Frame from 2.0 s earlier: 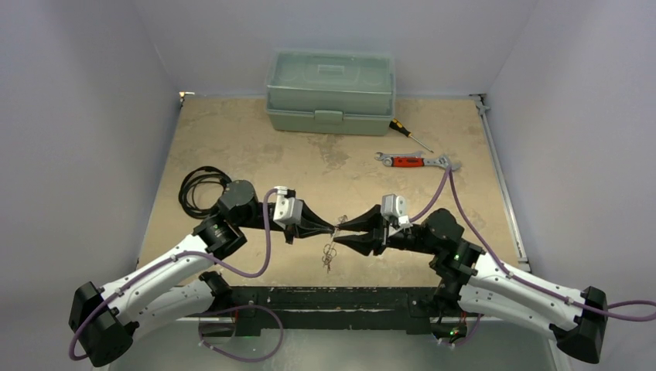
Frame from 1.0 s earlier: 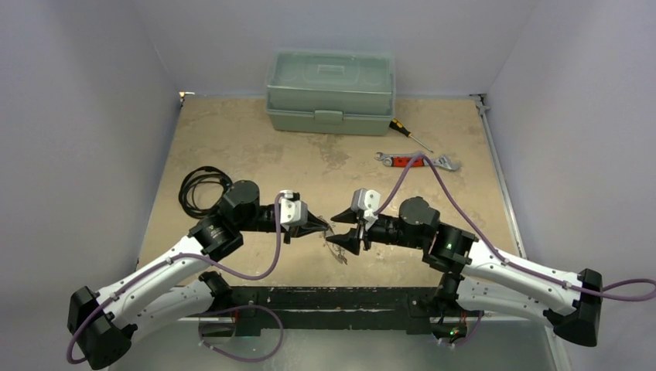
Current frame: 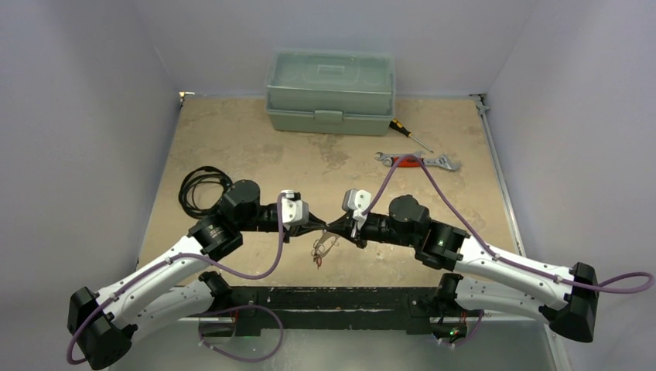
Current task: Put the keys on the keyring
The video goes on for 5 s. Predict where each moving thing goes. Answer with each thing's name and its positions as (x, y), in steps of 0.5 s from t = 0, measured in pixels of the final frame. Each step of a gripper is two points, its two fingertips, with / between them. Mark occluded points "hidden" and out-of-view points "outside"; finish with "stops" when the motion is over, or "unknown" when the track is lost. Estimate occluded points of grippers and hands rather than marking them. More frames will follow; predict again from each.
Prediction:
key with red tag: (318, 262) (316, 262) (334, 272) (338, 271) (322, 269) (314, 263) (338, 268) (346, 271) (319, 272) (344, 263) (349, 255)
robot's left gripper: (327, 225)/(327, 226) (320, 208)/(322, 224) (325, 217)/(325, 235) (328, 215)/(327, 239) (329, 222)/(328, 234) (329, 228)/(329, 230) (329, 215)/(328, 236) (326, 215)/(325, 234) (329, 221)/(328, 235) (329, 223)/(328, 234) (328, 228)/(328, 229)

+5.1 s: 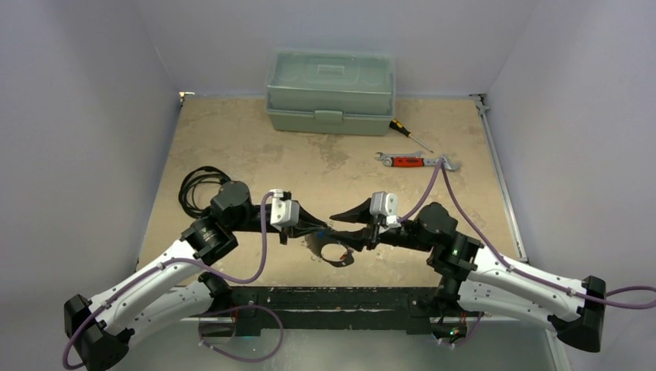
key with red tag: (350, 253) (350, 249) (350, 257) (350, 263) (340, 269) (323, 270) (317, 265) (309, 251) (316, 268) stops
robot's left gripper: (327, 225)/(327, 227) (325, 223)/(325, 225) (327, 233)/(327, 235) (328, 236)/(327, 237) (327, 235)/(326, 238) (322, 211)/(322, 240) (323, 208)/(324, 228) (325, 223)/(325, 225) (325, 222)/(325, 227) (323, 215)/(323, 231) (325, 220)/(324, 234)
robot's right gripper: (327, 232)/(330, 218) (320, 214)/(327, 190) (327, 239)/(329, 225) (327, 234)/(327, 231) (325, 235)/(325, 235) (327, 231)/(327, 231) (328, 226)/(328, 226) (326, 223)/(326, 223) (331, 225)/(331, 225) (329, 228)/(329, 228) (326, 229)/(326, 229)

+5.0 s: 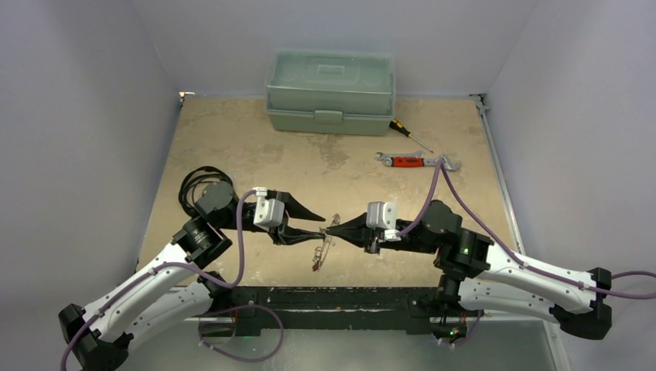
key with red tag: (316, 266) (317, 269) (317, 271) (319, 269) (324, 259) (334, 260) (346, 269) (339, 274) (326, 274) (325, 273) (331, 269)
robot's left gripper: (326, 221)/(324, 234) (326, 224)/(325, 235) (326, 228)/(325, 233) (326, 230)/(325, 233) (328, 219)/(328, 220) (329, 226)/(329, 227) (331, 233)/(331, 235) (331, 234)/(331, 236) (331, 235)/(330, 236) (331, 226)/(328, 241) (328, 220)/(327, 233)
robot's right gripper: (326, 229)/(326, 229) (324, 231)/(324, 231) (323, 230)/(323, 230) (324, 229)/(324, 229) (329, 232)/(335, 209) (337, 231)/(341, 213) (332, 235)/(335, 223) (330, 233)/(330, 230) (328, 231)/(328, 231) (333, 233)/(333, 233) (336, 225)/(336, 225)

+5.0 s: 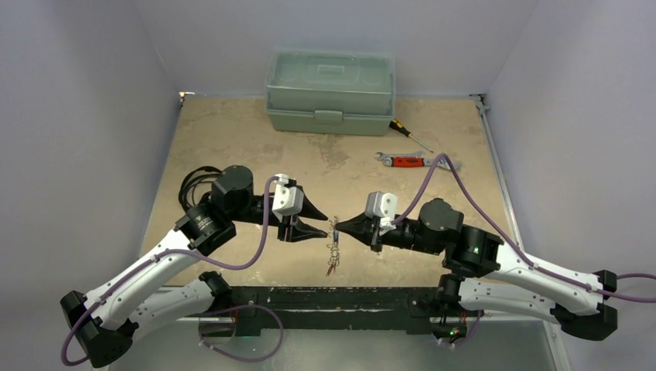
large metal keyring plate: (334, 241) (335, 238) (332, 239) (332, 240) (325, 249) (315, 263) stops
key with red tag: (331, 269) (335, 267) (330, 266) (325, 266) (313, 275) (294, 293) (286, 286) stops
key with blue head: (335, 236) (333, 233) (331, 232) (331, 230) (314, 247) (285, 277) stops
robot's left gripper: (328, 220)/(327, 233) (329, 222)/(328, 230) (329, 225)/(329, 227) (330, 225)/(330, 226) (331, 219)/(330, 231) (327, 203)/(329, 214) (260, 152)/(277, 160) (238, 150)/(258, 154) stops
robot's right gripper: (336, 225)/(336, 225) (332, 225)/(332, 225) (332, 223)/(332, 223) (332, 218)/(332, 218) (326, 217)/(326, 217) (327, 212)/(327, 212) (304, 253)/(317, 238) (279, 265)/(284, 248) (286, 267)/(288, 260) (286, 271)/(288, 264) (286, 272)/(286, 271)

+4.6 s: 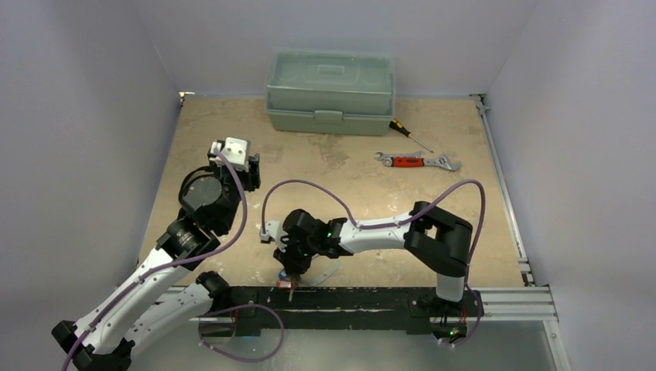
large metal keyring plate: (313, 263) (313, 263) (317, 260) (309, 263) (308, 265) (317, 267) (327, 270) (333, 280) (330, 288) (329, 289) (329, 298)
key with red tag: (286, 286) (286, 286) (289, 283) (292, 278) (295, 275) (307, 277) (327, 282) (327, 292) (322, 295) stops
key with blue head: (283, 275) (283, 276) (288, 270) (292, 258) (300, 252) (315, 254) (327, 259) (332, 266) (332, 270) stops
robot's left gripper: (236, 149)/(256, 153) (236, 149)/(256, 154) (240, 150)/(259, 155) (253, 153)/(270, 161) (267, 158)/(282, 169) (302, 179)/(311, 196) (322, 210)/(321, 236) (329, 234)/(321, 262) (338, 245)/(326, 271) (341, 257)/(328, 280) (336, 270)/(334, 273)
robot's right gripper: (287, 272)/(288, 267) (286, 271)/(286, 271) (288, 265)/(288, 265) (292, 258)/(292, 258) (300, 253)/(300, 253) (319, 251)/(319, 251) (331, 261)/(331, 261) (334, 270)/(334, 270) (332, 278)/(332, 278) (331, 282)/(331, 282) (331, 283)/(331, 283)

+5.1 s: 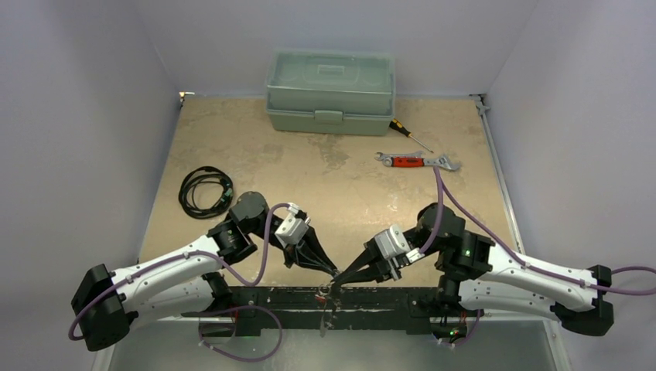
large metal keyring plate: (329, 301) (337, 275) (334, 260) (327, 237) (326, 234) (323, 261) (328, 258) (322, 239) (319, 236) (316, 239) (313, 242)
key with red tag: (321, 300) (333, 294) (351, 275) (348, 229) (334, 210) (332, 237) hidden (346, 231) (340, 245) hidden hidden
key with blue head: (335, 274) (339, 250) (336, 230) (331, 222) (326, 224) (322, 233) (320, 237) (318, 231) stops
robot's left gripper: (336, 270)/(335, 271) (339, 249)/(338, 251) (333, 224)/(333, 226) (330, 220)/(330, 222) (325, 222)/(326, 223) (320, 231)/(320, 233) (320, 237)/(320, 239) (319, 228)/(319, 230) stops
robot's right gripper: (332, 283)/(332, 283) (334, 280)/(333, 277) (333, 262)/(334, 239) (331, 234)/(342, 211) (331, 238)/(338, 218) (334, 225)/(338, 207) (327, 247)/(324, 230) (327, 251)/(322, 231) (323, 249)/(319, 231) (320, 247)/(316, 225) (318, 237)/(317, 230)

